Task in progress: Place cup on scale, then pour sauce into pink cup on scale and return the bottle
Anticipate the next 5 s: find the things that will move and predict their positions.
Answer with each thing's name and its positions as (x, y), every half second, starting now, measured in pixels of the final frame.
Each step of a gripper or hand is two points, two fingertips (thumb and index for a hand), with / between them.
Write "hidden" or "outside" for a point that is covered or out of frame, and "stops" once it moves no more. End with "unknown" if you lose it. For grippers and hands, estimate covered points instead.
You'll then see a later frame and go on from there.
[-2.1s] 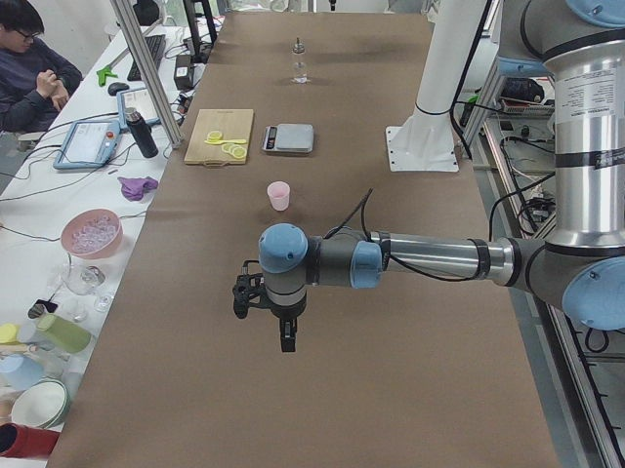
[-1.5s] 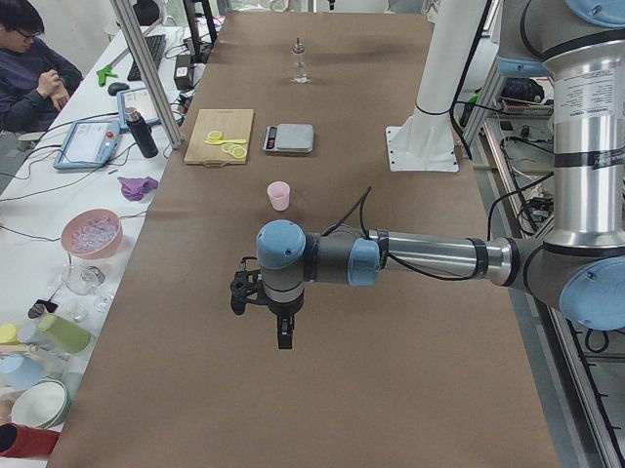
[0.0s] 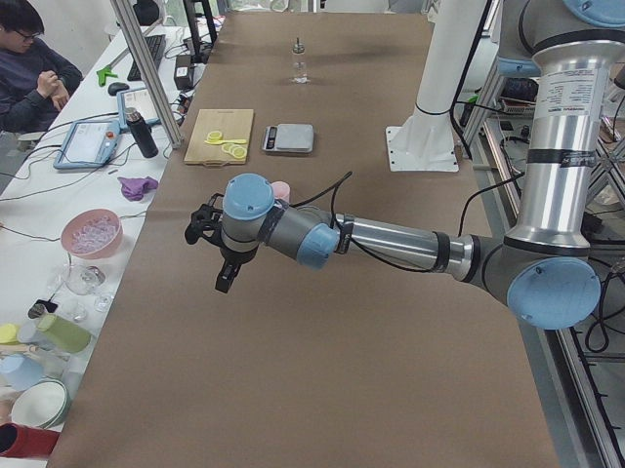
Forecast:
pink cup: (279, 196) hidden hidden hidden (279, 196) (279, 195) (279, 193) (279, 188) (280, 167) (282, 146) (284, 132)
robot's left gripper: (225, 286)/(242, 255) (214, 248)/(235, 222) (231, 221)/(247, 197) (260, 207)/(269, 185) (272, 208)/(280, 190) (274, 204)/(278, 195) (274, 202)/(276, 198) (273, 194)/(273, 193) (268, 171)/(268, 171) (274, 150)/(274, 149) (285, 132)/(285, 132)

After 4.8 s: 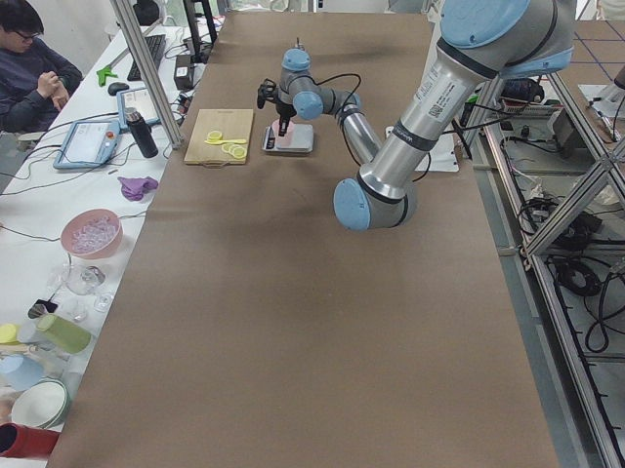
hand on the left: (52, 72)/(57, 79) (52, 73)/(57, 79) (52, 73)/(57, 80) (53, 73)/(58, 80) (53, 73)/(58, 80) (56, 75)/(62, 83) (60, 77)/(67, 85) (64, 79)/(72, 88) (59, 73)/(66, 82) (53, 66)/(59, 75) (49, 63)/(55, 70)
robot's left gripper: (281, 138)/(281, 138) (288, 125)/(288, 124) (290, 124)/(290, 124) (290, 127)/(290, 126) (290, 126)/(290, 126) (288, 129)/(291, 120) (281, 125)/(287, 111) (266, 133)/(275, 119) (233, 170)/(251, 157) (208, 242)/(225, 220) (208, 306)/(227, 275)

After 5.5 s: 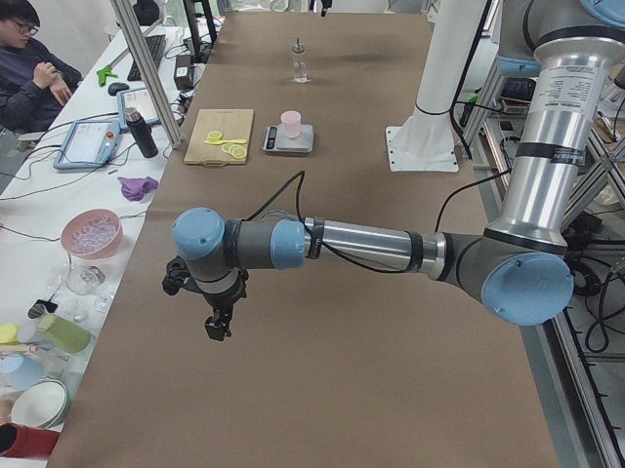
robot's right gripper: (324, 20)/(313, 14) (322, 32)/(310, 27) (317, 46)/(304, 41) (313, 58)/(300, 53) (310, 67)/(296, 62) (307, 72)/(294, 67) (306, 76)/(293, 71) (307, 77)/(294, 72) (307, 78)/(295, 74) stops

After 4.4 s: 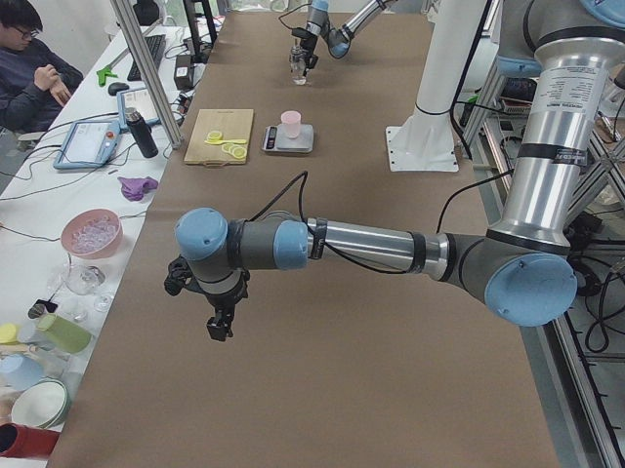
clear glass sauce bottle: (298, 64) (296, 63) (293, 61) (288, 56) (287, 56) (286, 56) (284, 56) (287, 61) (289, 66) (292, 72) (294, 78)
robot's left gripper: (228, 334)/(243, 299) (229, 335)/(244, 300) (232, 337)/(245, 301) (249, 337)/(261, 301) (274, 340)/(284, 304) (277, 341)/(287, 304) (278, 341)/(287, 305) (278, 342)/(287, 306) (279, 343)/(288, 307) (280, 343)/(288, 307) (284, 346)/(291, 309)
robot's right gripper: (304, 79)/(294, 76) (303, 79)/(293, 76) (300, 76)/(289, 73) (294, 71)/(284, 68) (292, 69)/(283, 65) (291, 70)/(282, 64) (292, 70)/(283, 62) (295, 74)/(285, 65) (299, 78)/(288, 68) (306, 79)/(295, 70) (310, 83)/(299, 73)

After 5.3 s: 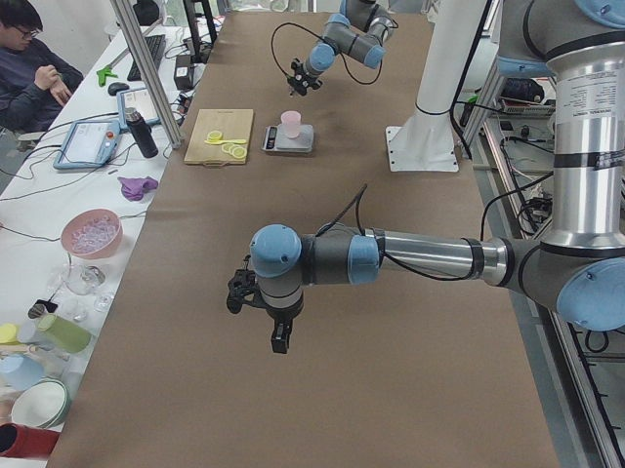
clear glass sauce bottle: (296, 83) (297, 84) (297, 88) (297, 90) (298, 92) (297, 89) (296, 86) (294, 78) (292, 61) (290, 52) (289, 42)
robot's right gripper: (309, 87)/(298, 77) (312, 82)/(301, 72) (311, 82)/(300, 73) (311, 83)/(299, 74) (312, 80)/(300, 71) (312, 80)/(300, 71) (309, 84)/(298, 74) (309, 80)/(297, 70) (305, 72)/(295, 61) (293, 67)/(283, 57) (294, 57)/(283, 50)

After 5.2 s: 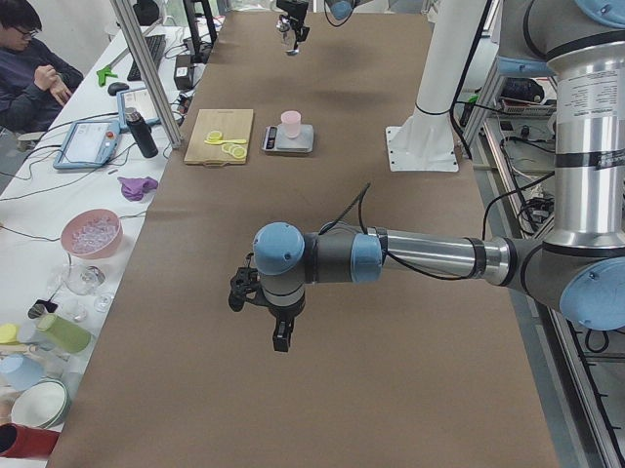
clear glass sauce bottle: (288, 38) (290, 41) (293, 44) (295, 50) (297, 57) (299, 64) (300, 68) stops
robot's right gripper: (296, 53)/(285, 47) (299, 53)/(288, 49) (299, 60)/(289, 56) (302, 63)/(292, 60) (304, 70)/(294, 66) (305, 78)/(295, 75) (306, 84)/(296, 80) stops

